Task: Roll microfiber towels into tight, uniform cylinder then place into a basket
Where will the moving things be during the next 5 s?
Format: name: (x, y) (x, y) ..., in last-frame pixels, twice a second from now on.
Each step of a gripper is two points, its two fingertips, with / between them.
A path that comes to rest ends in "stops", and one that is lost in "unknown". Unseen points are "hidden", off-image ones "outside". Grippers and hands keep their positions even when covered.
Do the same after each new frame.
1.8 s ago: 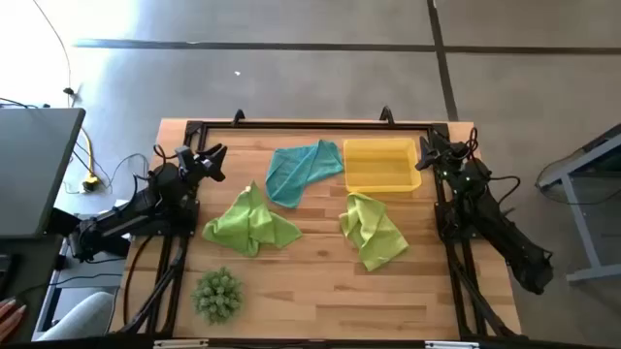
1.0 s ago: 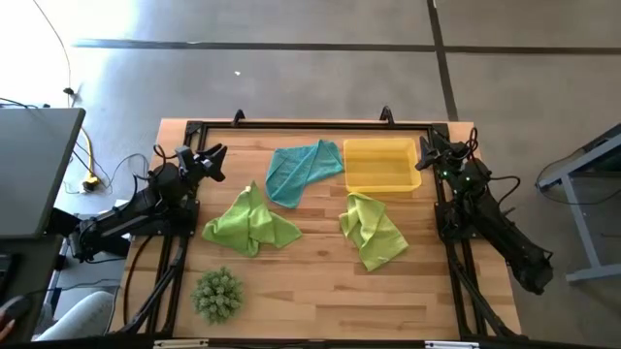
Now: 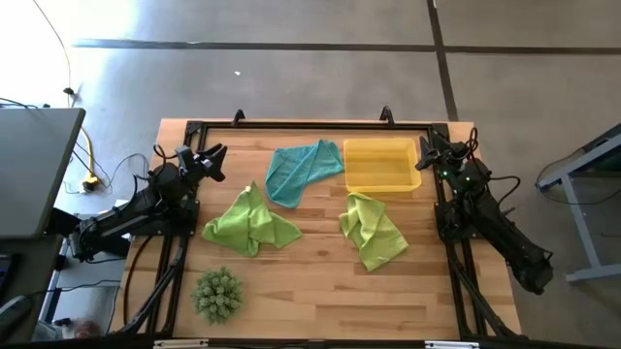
robot's left gripper: (222, 145)/(227, 148) (222, 145)/(227, 148) (222, 145)/(227, 148) (222, 145)/(227, 148) (222, 145)/(227, 148) (222, 145)/(227, 148) (221, 144)/(226, 146) (224, 145)/(228, 147) (226, 150)/(228, 158) (240, 146)/(243, 155) (267, 136)/(271, 144)

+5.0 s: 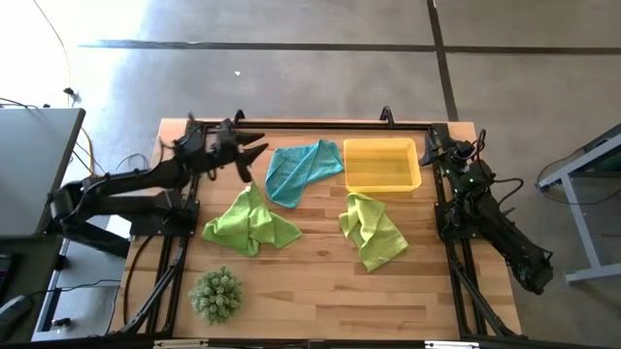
teal microfiber towel: (301, 171) (301, 171) (301, 171) (296, 170) (273, 168) (264, 168) stops
yellow-green microfiber towel: (372, 231) (372, 231) (372, 231) (372, 231) (372, 231) (368, 231) (363, 233) (357, 234) (348, 240) (340, 246) (340, 246)
robot's left gripper: (267, 136)/(271, 144) (300, 159)/(303, 167) (304, 168)/(308, 175) (283, 175)/(288, 181) (261, 172)/(267, 179) (261, 166)/(267, 172) (290, 180)/(295, 188) (297, 205)/(299, 215) (296, 215)/(298, 225) (294, 214)/(295, 224) (293, 210)/(295, 220)
robot's right gripper: (426, 131)/(437, 129) (414, 140)/(423, 132) (419, 150)/(424, 137) (417, 151)/(422, 137) (374, 170)/(375, 157) (362, 216)/(361, 206) (362, 243)/(365, 234) (342, 251)/(343, 240) (329, 276)/(326, 264) (336, 226)/(340, 211) (342, 220)/(349, 207)

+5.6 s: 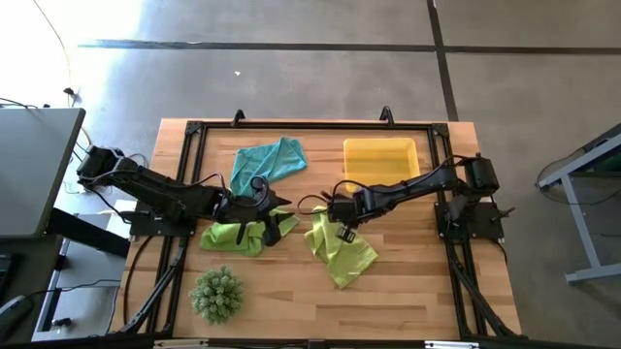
yellow-green microfiber towel: (340, 246) (341, 246) (344, 242) (343, 233) (341, 224) (341, 221) (340, 221) (341, 220) (340, 219) (329, 217) (323, 203)
robot's left gripper: (292, 204)/(295, 213) (293, 196)/(297, 205) (307, 195)/(312, 203) (317, 211)/(320, 220) (316, 222)/(317, 232) (320, 223)/(321, 232) (315, 220)/(317, 227) (313, 226)/(313, 226) (311, 204)/(311, 204) (304, 189)/(304, 189) (289, 176)/(289, 176)
robot's right gripper: (346, 217)/(347, 214) (352, 210)/(352, 210) (349, 188)/(349, 188) (349, 175)/(349, 175) (350, 165)/(350, 165) (348, 167)/(348, 167) (348, 172)/(348, 172) (349, 184)/(349, 184) (363, 184)/(363, 184) (362, 217)/(362, 217) (371, 193)/(371, 193)

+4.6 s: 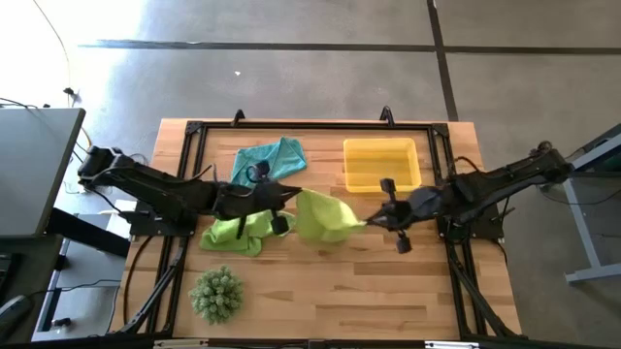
yellow-green microfiber towel: (326, 217) (322, 200) (328, 203) (334, 221) (335, 239) (335, 245) (335, 243) (336, 241) (336, 238) (336, 234) (337, 232)
robot's left gripper: (302, 190)/(302, 190) (289, 171)/(289, 171) (290, 176)/(290, 176) (298, 249)/(298, 249) (291, 245)/(291, 245) (295, 230)/(295, 230) (296, 220)/(296, 220) (301, 213)/(301, 213) (302, 210)/(302, 210) stops
robot's right gripper: (364, 223)/(364, 223) (372, 184)/(372, 184) (372, 195)/(372, 195) (375, 259)/(375, 259) (368, 276)/(368, 276) (368, 267)/(368, 267) (369, 251)/(369, 251) (375, 244)/(375, 244) (377, 233)/(377, 233) (377, 226)/(377, 226) (377, 220)/(377, 220)

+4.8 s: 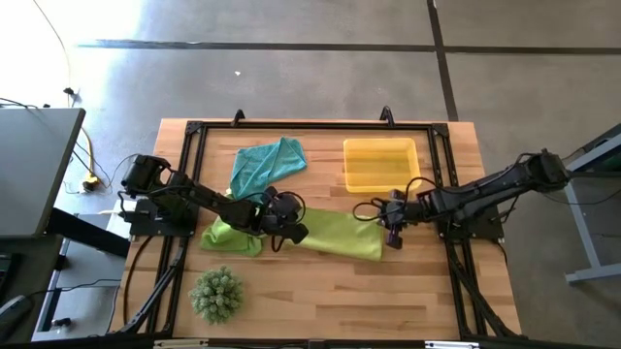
yellow-green microfiber towel: (337, 233) (337, 232) (337, 231) (337, 230) (337, 230) (337, 230) (338, 238) (340, 246) (340, 249) (340, 246) (341, 241)
robot's left gripper: (301, 207)/(301, 207) (301, 206)/(301, 206) (301, 206)/(301, 206) (299, 204)/(302, 208) (302, 210)/(304, 218) (305, 214)/(306, 222) (306, 232)/(307, 240) (311, 255)/(311, 263) (311, 253)/(310, 261) (306, 253)/(306, 262) (307, 267)/(306, 275)
robot's right gripper: (376, 222)/(376, 222) (376, 215)/(377, 212) (375, 227)/(377, 219) (374, 230)/(376, 223) (374, 236)/(376, 230) (366, 241)/(370, 235) (368, 231)/(371, 225) (367, 207)/(370, 200) (369, 247)/(372, 240) (375, 237)/(379, 231) (367, 216)/(371, 209)

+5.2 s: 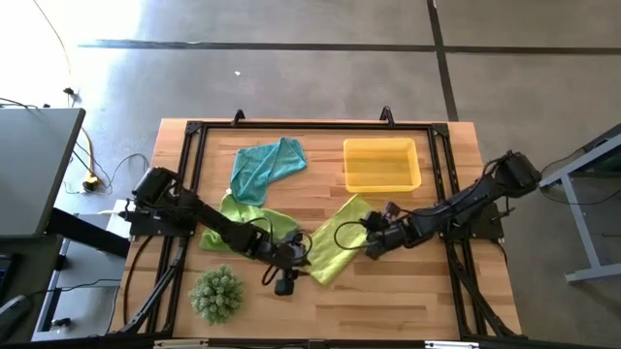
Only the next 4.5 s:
robot's right gripper: (362, 233)/(365, 226) (367, 247)/(372, 241) (367, 226)/(371, 219) (356, 247)/(360, 239) (338, 260)/(341, 253) (352, 270)/(353, 261) (359, 281)/(357, 273) (354, 290)/(351, 281) stops

